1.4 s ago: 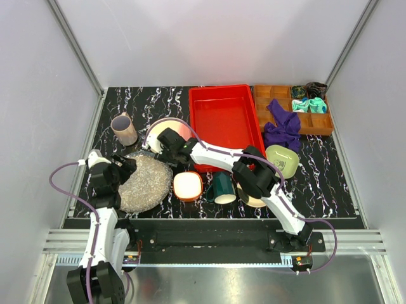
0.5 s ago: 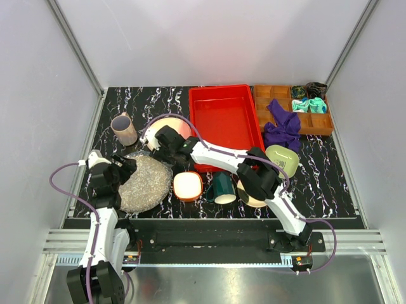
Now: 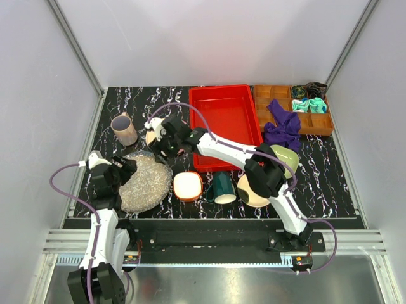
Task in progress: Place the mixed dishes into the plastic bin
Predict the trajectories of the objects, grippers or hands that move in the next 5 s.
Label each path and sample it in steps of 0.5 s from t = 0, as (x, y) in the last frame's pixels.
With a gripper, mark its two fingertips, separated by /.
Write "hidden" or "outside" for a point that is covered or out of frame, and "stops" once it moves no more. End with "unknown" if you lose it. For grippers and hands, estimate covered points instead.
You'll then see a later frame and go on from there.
large speckled plate: (143, 182) (143, 182) (143, 182) (143, 182) (143, 182) (143, 182) (142, 181) (143, 180) (148, 171) (152, 166) (155, 161)
robot's left gripper: (123, 172)/(133, 161) (123, 172)/(133, 161) (123, 172)/(133, 161) (123, 172)/(134, 162) (123, 172)/(133, 161) (123, 172)/(133, 161) (123, 172)/(133, 161) (122, 174)/(134, 163) (120, 175)/(133, 161) (122, 179)/(134, 164) (124, 181)/(135, 166)
robot's right gripper: (157, 161)/(165, 151) (161, 156)/(169, 150) (162, 163)/(169, 159) (162, 167)/(168, 163) (162, 167)/(166, 164) (165, 165)/(165, 165) (164, 164)/(164, 164) (164, 162)/(164, 162) (171, 150)/(171, 150) (175, 146)/(175, 146) (180, 141)/(180, 141)

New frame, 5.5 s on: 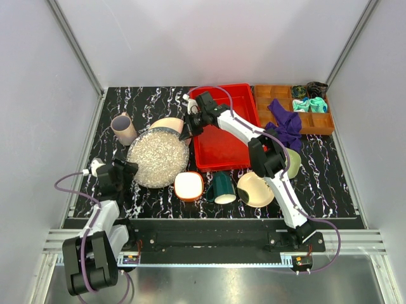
large speckled plate: (158, 158) (159, 157) (160, 154) (161, 154) (161, 155) (160, 155) (159, 152) (159, 149) (161, 144) (170, 138) (187, 131)
robot's left gripper: (127, 179)/(135, 165) (130, 173)/(136, 162) (132, 169)/(135, 163) (133, 168)/(134, 166) (133, 170)/(134, 169) (133, 170)/(133, 169) (130, 167)/(131, 166) (128, 163)/(129, 162) (131, 158)/(131, 158) (140, 150)/(140, 149) (157, 139)/(158, 139)
robot's right gripper: (182, 139)/(182, 139) (182, 138)/(182, 138) (184, 136)/(184, 136) (184, 136)/(184, 136) (184, 136)/(184, 136) (184, 136)/(184, 136) (182, 134)/(182, 134) (182, 132)/(182, 132) (184, 127)/(184, 127) (195, 121)/(195, 121) (214, 119)/(214, 119)

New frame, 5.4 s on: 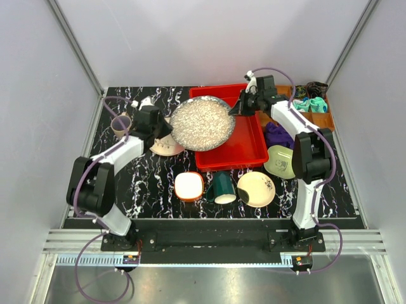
large speckled plate: (202, 123) (206, 124) (206, 124) (207, 125) (209, 125) (213, 124) stops
robot's left gripper: (171, 128)/(172, 127) (175, 127)/(176, 127) (175, 128)/(176, 127) (176, 126)/(176, 126) (180, 124)/(181, 123) (182, 123)/(183, 122) (183, 122)/(184, 122) (183, 121)/(186, 120) (183, 121)/(187, 119) (184, 123)/(188, 121) (186, 124)/(188, 123)
robot's right gripper: (230, 114)/(230, 114) (233, 116)/(233, 116) (233, 118)/(233, 118) (234, 119)/(234, 119) (238, 120)/(238, 120) stops

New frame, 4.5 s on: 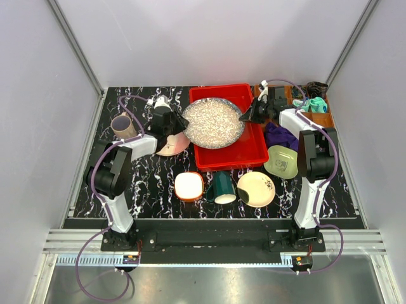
large speckled plate: (213, 123) (213, 123) (212, 123) (211, 124) (211, 126) (213, 130) (215, 133) (216, 133) (216, 128) (219, 121) (222, 116)
robot's left gripper: (185, 124)/(188, 122) (186, 124)/(188, 123) (187, 124)/(188, 123) (186, 125)/(187, 124) (185, 123)/(186, 122) (187, 125)/(188, 124) (189, 127)/(189, 126) (190, 126)/(190, 125) (190, 119)/(191, 119) (193, 109)/(194, 109) (202, 104)/(203, 104)
robot's right gripper: (241, 120)/(241, 120) (240, 120)/(240, 120) (240, 120)/(240, 120) (239, 121)/(240, 121) (236, 125)/(239, 126) (229, 125)/(238, 127) (231, 122)/(243, 125) (240, 106)/(256, 110) (242, 109)/(258, 113) (243, 110)/(259, 115) (246, 112)/(262, 117)

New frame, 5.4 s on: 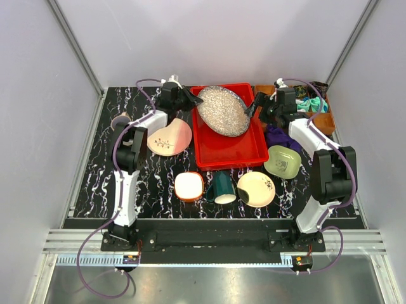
robot's left gripper: (201, 101)/(202, 100) (201, 101)/(202, 100) (201, 98)/(206, 94) (198, 105)/(204, 100) (195, 101)/(203, 97) (193, 91)/(201, 88) (170, 106)/(182, 104) (156, 146)/(168, 141) (152, 158)/(161, 152) (152, 158)/(157, 154) (151, 154)/(156, 150)
robot's right gripper: (246, 113)/(262, 118) (246, 114)/(261, 120) (246, 114)/(261, 120) (246, 114)/(261, 120) (245, 115)/(260, 121) (245, 115)/(260, 121) (243, 117)/(258, 123) (229, 123)/(245, 126) (226, 128)/(241, 130) stops

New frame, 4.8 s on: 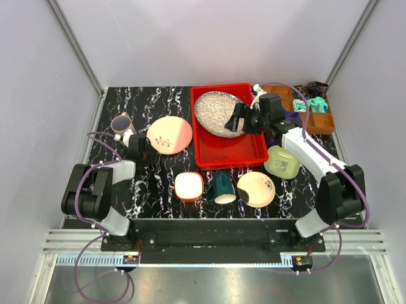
cream and pink plate: (169, 135) (170, 134) (170, 134) (171, 136) (170, 143) (168, 151) (165, 156) (156, 160) (149, 162) (147, 163) (145, 163)
robot's left gripper: (151, 156)/(156, 151) (152, 153)/(157, 149) (154, 148)/(157, 146) (155, 147)/(155, 147) (149, 150)/(149, 150) (145, 161)/(145, 161) (145, 165)/(145, 165) (131, 169)/(131, 169) (126, 174)/(126, 174) (124, 174)/(124, 174) (121, 173)/(121, 173)
robot's right gripper: (226, 127)/(242, 128) (226, 127)/(242, 128) (226, 127)/(242, 128) (226, 127)/(243, 128) (225, 127)/(241, 128) (221, 128)/(236, 130) (219, 129)/(233, 130) (198, 122)/(213, 121) (168, 139)/(181, 134) (165, 148)/(177, 145) (165, 154)/(177, 153)

